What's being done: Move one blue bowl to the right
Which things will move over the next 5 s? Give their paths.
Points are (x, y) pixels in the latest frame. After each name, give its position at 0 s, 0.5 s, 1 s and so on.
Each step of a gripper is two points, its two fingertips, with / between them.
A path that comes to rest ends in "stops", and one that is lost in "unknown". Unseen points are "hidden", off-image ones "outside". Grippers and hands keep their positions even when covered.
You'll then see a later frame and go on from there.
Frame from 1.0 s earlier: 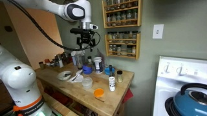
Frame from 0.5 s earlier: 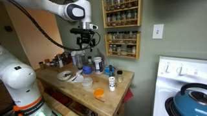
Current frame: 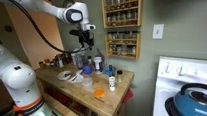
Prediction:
gripper: (91, 50)/(84, 48) (85, 56)/(78, 54) (85, 59)/(80, 56) (86, 64)/(84, 61) (86, 66)/(85, 62) (86, 69)/(87, 66) (86, 69)/(87, 67) (87, 68)/(87, 68) (88, 65)/(88, 65) (86, 70)/(86, 70) (88, 71)/(88, 71)

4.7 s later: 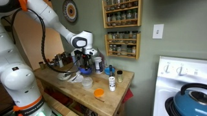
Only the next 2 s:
dark blue plastic bowl: (84, 70) (88, 72) (92, 74) (97, 76) (97, 77)
gripper: (86, 71)/(86, 70) (89, 73)/(89, 72) (94, 74)/(94, 74) (98, 77)/(98, 76) (98, 73)/(97, 70)

